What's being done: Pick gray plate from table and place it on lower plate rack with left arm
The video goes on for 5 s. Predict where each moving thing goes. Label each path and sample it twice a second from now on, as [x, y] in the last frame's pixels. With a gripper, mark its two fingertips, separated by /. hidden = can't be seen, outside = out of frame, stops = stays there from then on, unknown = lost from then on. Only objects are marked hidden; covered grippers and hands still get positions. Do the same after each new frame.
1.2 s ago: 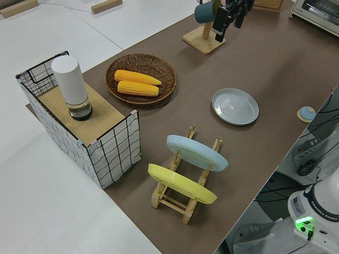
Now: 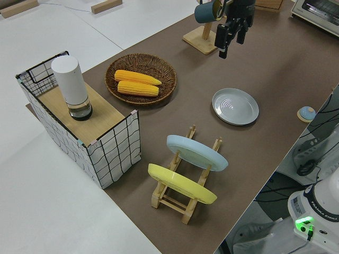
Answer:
gray plate: [236, 106] [236, 106] [236, 106] [236, 106] [236, 106] [235, 106] [234, 105] [234, 100] [236, 91] [238, 81] [233, 87]
robot gripper: [222, 57]/[240, 43] [217, 86]/[232, 71] [215, 107]/[228, 93] [217, 119]/[230, 105] [219, 126]/[229, 114] [222, 125]/[226, 117] [222, 120]/[226, 115] [223, 112]/[226, 107] [225, 98]/[228, 94] [227, 85]/[229, 81] [223, 85]/[225, 81]

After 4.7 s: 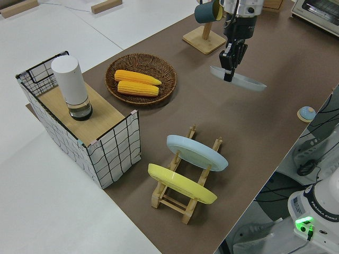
gray plate: [238, 78] [230, 92] [222, 106] [218, 116] [216, 124] [214, 128] [211, 129] [209, 129] stops
robot gripper: [227, 80]/[230, 77] [220, 87]/[223, 84] [214, 94]/[216, 90] [210, 102]/[213, 99] [209, 111]/[211, 107] [209, 111]/[213, 108] [212, 101]/[219, 99] [215, 91]/[224, 90] [213, 76]/[226, 73] [210, 59]/[226, 51] [207, 42]/[225, 30]

